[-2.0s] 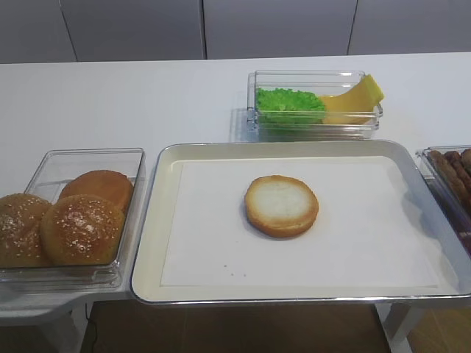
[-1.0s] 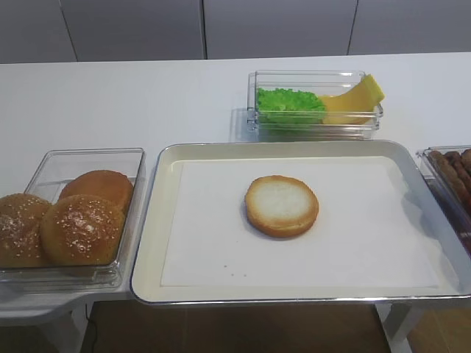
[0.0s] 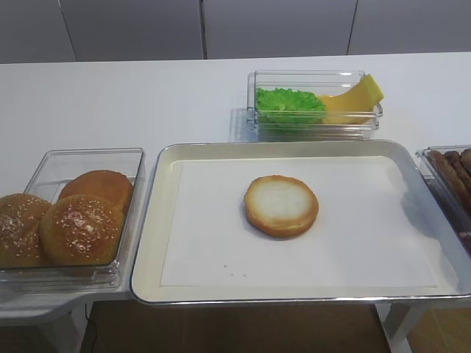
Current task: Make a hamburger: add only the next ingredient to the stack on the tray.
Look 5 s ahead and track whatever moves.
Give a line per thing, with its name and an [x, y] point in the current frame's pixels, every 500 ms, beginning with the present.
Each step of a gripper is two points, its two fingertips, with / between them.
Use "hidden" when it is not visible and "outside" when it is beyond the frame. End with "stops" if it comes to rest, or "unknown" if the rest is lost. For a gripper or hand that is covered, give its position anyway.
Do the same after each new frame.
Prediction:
black robot gripper: outside outside outside [464, 214]/[470, 213] [464, 217]/[470, 215] [467, 217]/[470, 216] [468, 219]/[470, 217] [469, 213]/[470, 211] outside outside [432, 112]/[442, 109]

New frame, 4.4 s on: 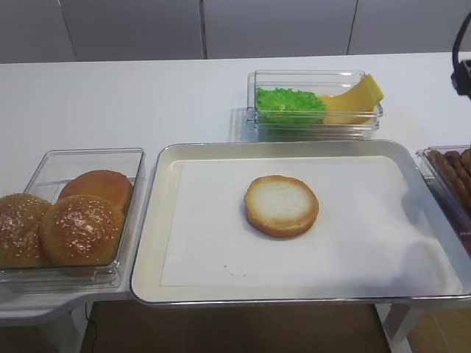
red tomato slice: hidden [444, 130] [383, 149] [323, 168] [311, 175] [312, 179] [311, 184] [303, 189] [294, 194] [291, 196] [291, 196]
bottom bun half: [281, 206] [281, 206] [281, 206] [281, 206] [281, 206] [289, 203] stops
white paper sheet: [292, 223] [292, 223] [292, 223] [292, 223] [292, 223] [300, 222] stops
black robot gripper: outside [446, 108]/[455, 105] [380, 130]/[389, 127] [314, 152]/[324, 149] [300, 160]/[311, 157] [300, 166]/[309, 162] [293, 170]/[312, 163] [329, 154]/[358, 150] [372, 135]/[412, 134] [438, 141]/[456, 141] outside

